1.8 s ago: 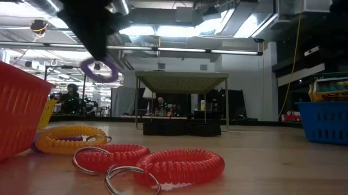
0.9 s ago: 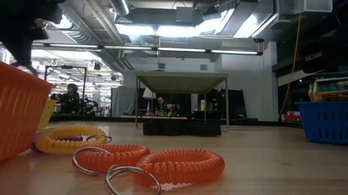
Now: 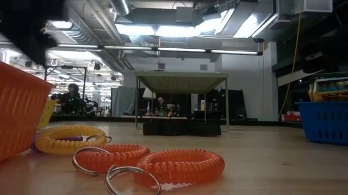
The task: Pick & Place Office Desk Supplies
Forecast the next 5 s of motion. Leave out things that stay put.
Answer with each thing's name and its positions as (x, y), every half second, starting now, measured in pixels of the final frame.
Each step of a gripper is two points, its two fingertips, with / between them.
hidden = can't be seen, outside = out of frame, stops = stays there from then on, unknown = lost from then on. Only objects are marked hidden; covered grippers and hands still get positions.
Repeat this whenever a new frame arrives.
yellow coil keychain: (71, 139) (71, 139) (71, 139) (71, 139) (69, 139) (67, 138) (98, 126) (145, 76) (114, 38) (75, 29) (32, 65)
left gripper: (41, 67)/(47, 65) (96, 69)/(100, 68) (92, 91)/(101, 91) (88, 113)/(102, 115) (86, 129)/(103, 131) (83, 137)/(100, 137) (105, 127)/(116, 126) (144, 71)/(149, 70) (111, 37)/(116, 36) (71, 30)/(76, 28) (28, 65)/(33, 63)

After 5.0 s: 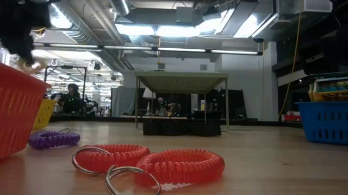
yellow coil keychain: (32, 65) (27, 73) hidden hidden hidden hidden hidden hidden hidden hidden hidden
purple coil keychain: (54, 139) (54, 139) (54, 139) (54, 139) (54, 139) (54, 139) (54, 139) (52, 139) (82, 135) (135, 92) (108, 66)
left gripper: (28, 65)/(33, 63) (17, 79)/(24, 77) (8, 82)/(22, 81) (48, 100)/(57, 97) (88, 106)/(98, 104) (84, 125)/(102, 122) (67, 134)/(91, 130) (52, 138)/(79, 137) (82, 134)/(93, 133) (127, 92)/(132, 90) (95, 67)/(99, 65)

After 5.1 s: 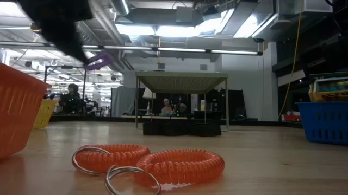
purple coil keychain: (98, 62) (55, 70) hidden hidden hidden hidden hidden hidden hidden hidden hidden
red coil keychain: (111, 158) (111, 158) (111, 158) (111, 158) (111, 158) (111, 158) (111, 158) (106, 157) (119, 130) (147, 85) (138, 45)
red plastic basket: (18, 109) (18, 109) (18, 109) (18, 109) (18, 109) (18, 109) (18, 109) (18, 109) (21, 109) (25, 109) (28, 109)
left gripper: (85, 64)/(89, 62) (30, 76)/(36, 74) (10, 84)/(19, 82) (24, 77)/(40, 73) (65, 57)/(86, 47) (121, 79)/(130, 75) (130, 121)/(145, 119) (115, 147)/(133, 143) (122, 129)/(140, 124) (147, 82)/(160, 79) (135, 41)/(144, 38)
right gripper: outside outside outside outside (298, 30)/(299, 25) (281, 41)/(283, 36) (277, 43)/(278, 38) (278, 43)/(279, 38) (279, 44)/(280, 39) stops

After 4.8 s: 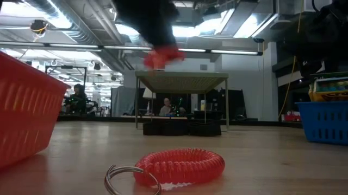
red coil keychain: (163, 58) (100, 25) hidden hidden hidden hidden hidden hidden hidden hidden hidden
red coil keychain: (175, 168) (175, 168) (175, 168) (175, 168) (175, 168) (175, 168) (175, 168) (176, 160) (178, 150) (192, 110) (159, 21)
left gripper: (162, 55)/(172, 52) (94, 20)/(102, 18) (33, 64)/(39, 62) (19, 89)/(34, 86) (57, 54)/(77, 41) (99, 52)/(124, 29) (144, 63)/(177, 61) (166, 90)/(194, 90) (182, 121)/(202, 118) (206, 106)/(217, 100) outside

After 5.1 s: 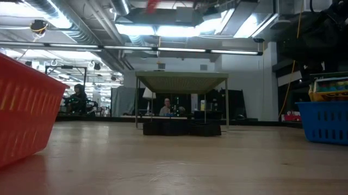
red coil keychain: (153, 3) (94, 31) (54, 59) hidden hidden hidden hidden hidden hidden hidden hidden
left gripper: outside outside (58, 55)/(64, 52) (45, 81)/(52, 78) (37, 88)/(50, 84) (24, 89)/(38, 85) (51, 65)/(61, 61) (87, 34)/(93, 30) (135, 40)/(139, 37) (147, 78)/(152, 74) (148, 87)/(153, 83)
right gripper: (279, 51)/(280, 47) (279, 52)/(280, 47) (279, 52)/(280, 47) (279, 53)/(280, 48) (279, 53)/(280, 48) (279, 54)/(280, 49) (279, 41)/(281, 36) (279, 24)/(281, 19) (257, 27)/(259, 20) (228, 47)/(229, 39) (214, 35)/(217, 26)

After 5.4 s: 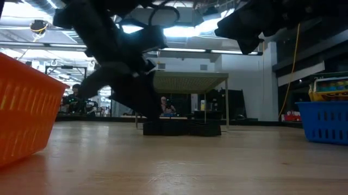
black tape roll: (155, 128) (154, 128) (148, 127) (139, 114) (123, 68) hidden hidden hidden hidden hidden hidden
left gripper: (153, 121)/(160, 116) (152, 130)/(158, 127) (144, 130)/(151, 127) (133, 120)/(141, 116) (112, 77)/(123, 71) outside outside outside outside outside (168, 100)/(176, 92)

